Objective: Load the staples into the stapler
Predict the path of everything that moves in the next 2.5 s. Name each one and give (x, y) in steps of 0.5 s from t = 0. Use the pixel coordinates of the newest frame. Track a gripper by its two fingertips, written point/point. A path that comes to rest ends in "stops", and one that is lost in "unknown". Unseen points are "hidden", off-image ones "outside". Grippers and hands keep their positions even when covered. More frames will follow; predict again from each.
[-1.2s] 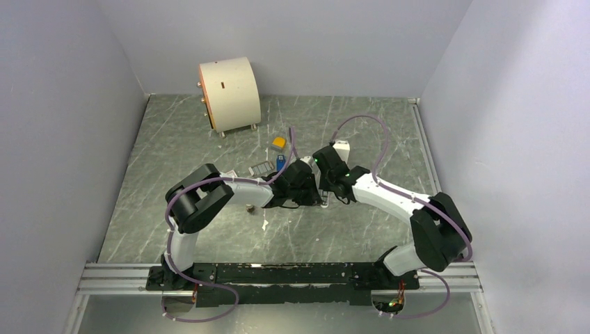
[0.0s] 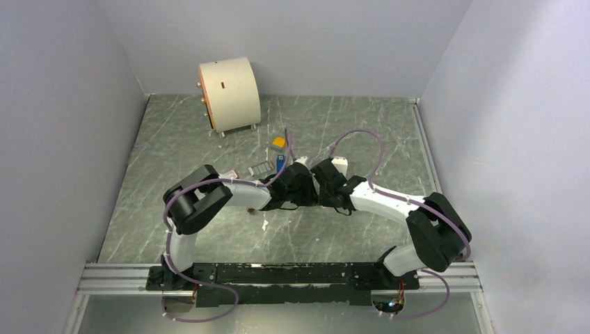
robot's left gripper: (319, 202)/(320, 202) (312, 204)/(313, 204) (308, 201)/(309, 201) (297, 185)/(301, 185) (222, 161)/(250, 162) (162, 165)/(191, 159)
robot's right gripper: (323, 201)/(328, 201) (323, 201)/(329, 201) (321, 195)/(334, 196) (322, 180)/(340, 182) (349, 155)/(378, 161) (383, 152)/(413, 162)

